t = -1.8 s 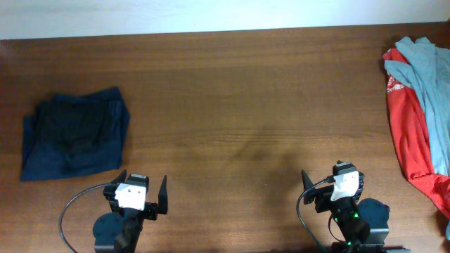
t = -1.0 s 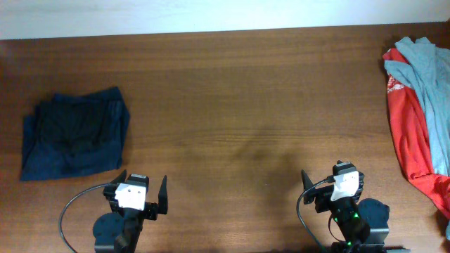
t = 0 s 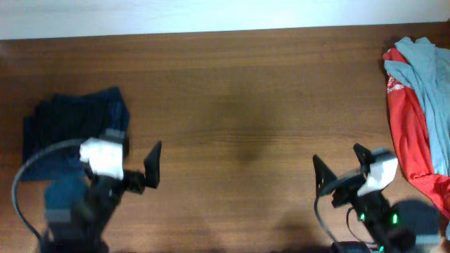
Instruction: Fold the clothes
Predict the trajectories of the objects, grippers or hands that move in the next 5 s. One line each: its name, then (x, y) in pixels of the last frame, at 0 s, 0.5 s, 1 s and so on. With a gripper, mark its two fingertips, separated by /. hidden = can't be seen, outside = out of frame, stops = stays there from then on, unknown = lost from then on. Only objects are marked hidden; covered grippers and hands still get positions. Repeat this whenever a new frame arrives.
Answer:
light blue t-shirt: (432, 95) (432, 95) (432, 95) (432, 95) (432, 95) (427, 91) (386, 74) (234, 144) (258, 139) (274, 138) (276, 143)
robot's left gripper: (114, 134)/(158, 143) (138, 126)/(173, 128) (143, 131)/(176, 131) (143, 131)/(176, 130) (143, 129)/(176, 129) (143, 129)/(176, 129) (127, 98)/(165, 102) (86, 69)/(139, 78) (86, 74)/(139, 81) (99, 89)/(146, 94) (176, 130)/(201, 135)
robot's right gripper: (315, 155)/(353, 145) (325, 129)/(356, 140) (441, 160)/(449, 191) outside outside outside (355, 70)/(355, 70) (199, 121)/(199, 120) (331, 55)/(331, 55) (353, 84)/(369, 94) (333, 97)/(352, 107)

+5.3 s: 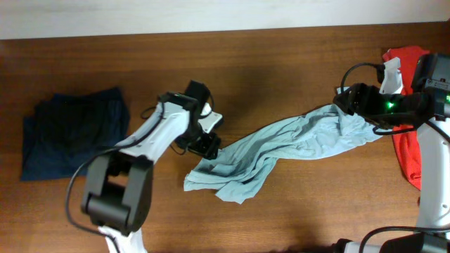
light blue t-shirt: (277, 146) (257, 131) (236, 115) (228, 109) (228, 109) (228, 109) (228, 109) (224, 111) (224, 111) (221, 112) (218, 112)
robot's left gripper: (198, 149)/(215, 156) (185, 105)/(185, 105) (140, 77)/(144, 78) (153, 106)/(167, 109) (138, 105)/(158, 107) (145, 102)/(160, 102) (150, 105)/(150, 105) (145, 95)/(145, 95) (145, 99)/(145, 99) (141, 92)/(141, 92) (141, 92)/(141, 92)
robot's right gripper: (334, 100)/(355, 109) (336, 101)/(358, 110) (335, 109)/(357, 119) (314, 116)/(338, 125) (311, 121)/(334, 131) (311, 121)/(334, 131) (314, 113)/(332, 120) (258, 128)/(276, 128) (273, 126)/(273, 126) (279, 105)/(291, 107) (257, 120)/(272, 122)

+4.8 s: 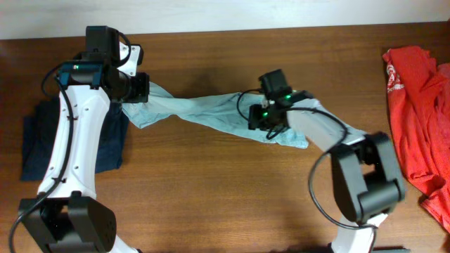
light blue t-shirt: (218, 112) (218, 112) (224, 113) (222, 119) (211, 128) (200, 137) (198, 133) (195, 129) (195, 128) (209, 124) (229, 120)
robot's left gripper: (141, 92)/(141, 92) (141, 93)/(141, 93) (137, 89)/(137, 89) (99, 74)/(99, 74) (98, 68)/(98, 68) (123, 59)/(123, 59) (116, 49)/(116, 49) (112, 31)/(112, 31) (109, 34)/(109, 34) (121, 37)/(121, 37) (140, 52)/(140, 52)
robot's right gripper: (250, 122)/(267, 124) (269, 121)/(271, 121) (330, 102)/(331, 102) (390, 98)/(390, 98) (375, 114)/(381, 117) (298, 104)/(309, 105) (293, 131)/(310, 135) (296, 157)/(314, 162) (305, 164)/(306, 165) (328, 126)/(328, 126) (334, 85)/(334, 85)

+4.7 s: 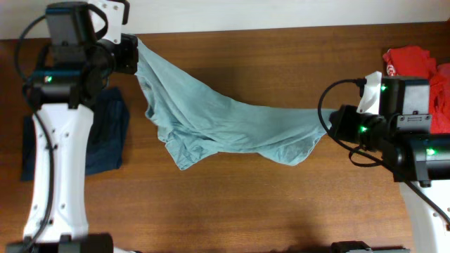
light blue t-shirt: (218, 121) (236, 120) (255, 119) (259, 123) (260, 120) (258, 111) (258, 107) (258, 107) (258, 106) (261, 108) (254, 121)
robot's left gripper: (130, 41)/(130, 41) (141, 53)/(141, 53) (137, 53)/(144, 55) (175, 92)/(191, 97) (230, 140)/(243, 151) (239, 144)/(252, 155) (241, 144)/(256, 151) (238, 136)/(272, 143) (240, 132)/(259, 135) (231, 141)/(233, 142) (162, 125)/(164, 125)
robot's right gripper: (331, 116)/(332, 116) (342, 75)/(342, 75) (355, 68)/(355, 68) (352, 72)/(353, 72) (344, 54)/(345, 54) (340, 40)/(341, 40) (340, 32)/(340, 32) (340, 31)/(340, 31) (340, 29)/(340, 29) (345, 33)/(345, 33) (362, 75)/(363, 75)

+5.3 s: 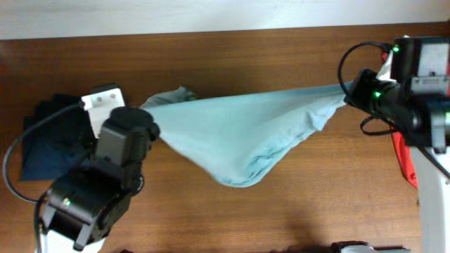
light blue t-shirt: (240, 129) (229, 122) (239, 130) (249, 138) (240, 128) (210, 156) (237, 165) (251, 144) (242, 137) (237, 138) (235, 138)
robot's left gripper: (110, 116)/(112, 115) (98, 88)/(100, 88) (53, 77)/(56, 77) (69, 85)/(76, 86) (64, 83)/(64, 83) outside (88, 43)/(88, 43) (168, 30)/(168, 30) (129, 32)/(159, 44) (95, 25)/(135, 33) (114, 53)/(152, 60)
robot's right gripper: (356, 89)/(357, 89) (368, 83)/(368, 83) (448, 102)/(448, 102) outside outside outside outside (359, 66)/(360, 66) (358, 74)/(383, 82) (326, 72)/(345, 77) (306, 90)/(319, 93)

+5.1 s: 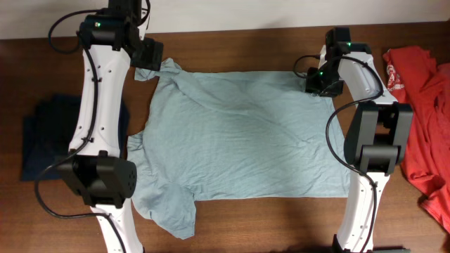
light blue t-shirt: (235, 138) (236, 138) (245, 136) stops
robot's left gripper: (115, 53)/(153, 60) (115, 52)/(153, 59) (116, 51)/(154, 58) (117, 52)/(155, 59) (123, 54)/(160, 61) (123, 53)/(160, 61) (123, 60)/(160, 67) (83, 84)/(132, 87) (100, 131)/(144, 129) (148, 205)/(181, 196) (175, 218)/(175, 218)
robot's right gripper: (306, 90)/(319, 93) (317, 84)/(317, 84) (356, 55)/(356, 55) (346, 72)/(361, 82) (333, 73)/(337, 75) (337, 77)/(339, 78) (353, 86)/(356, 88) (392, 57)/(400, 62) (347, 103)/(362, 107) (313, 154)/(330, 161) (321, 158)/(341, 170)

